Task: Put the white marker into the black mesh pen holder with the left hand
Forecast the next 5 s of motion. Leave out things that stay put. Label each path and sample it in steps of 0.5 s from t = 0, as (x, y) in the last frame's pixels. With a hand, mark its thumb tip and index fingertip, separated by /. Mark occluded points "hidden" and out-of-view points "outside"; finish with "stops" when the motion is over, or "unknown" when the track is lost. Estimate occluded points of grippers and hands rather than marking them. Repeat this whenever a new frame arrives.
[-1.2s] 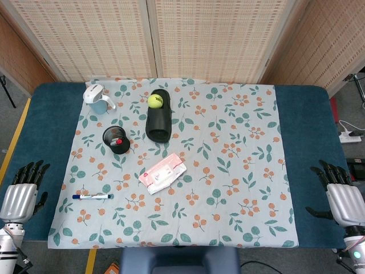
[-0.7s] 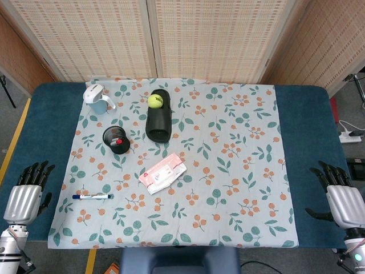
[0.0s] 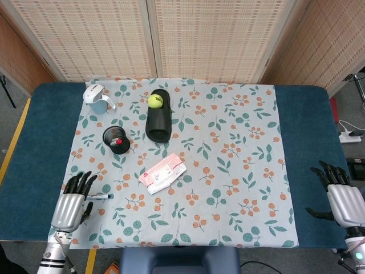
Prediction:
white marker with blue cap: (91, 197) (91, 197) (91, 197) (91, 197) (91, 197) (91, 197) (90, 194) (82, 173) (91, 139) (106, 128) (114, 133)
left robot hand: (91, 203)/(96, 176) (109, 205)/(115, 185) (107, 201)/(112, 187) (104, 200)/(107, 188) (101, 200)/(104, 190) (101, 200)/(103, 192) (99, 197)/(101, 190) (90, 176)/(94, 170) (95, 143)/(98, 135) (107, 131)/(109, 122) (114, 135)/(117, 125)
right robot hand: (306, 209)/(310, 168) (308, 207)/(313, 167) (308, 206)/(313, 167) (308, 206)/(313, 167) (307, 207)/(312, 167) (307, 207)/(312, 167) (308, 206)/(313, 167) (309, 206)/(315, 166) (312, 205)/(318, 165) (313, 203)/(321, 164) (314, 203)/(322, 164)

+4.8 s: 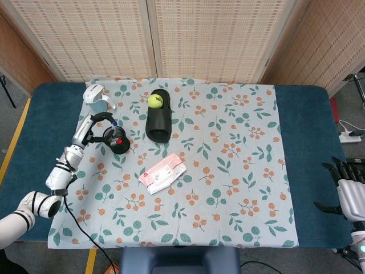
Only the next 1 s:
white marker with blue cap: (112, 130) (116, 137) (117, 139)
left robot hand: (112, 133)/(115, 122) (116, 139)/(120, 128) (111, 137)/(114, 106)

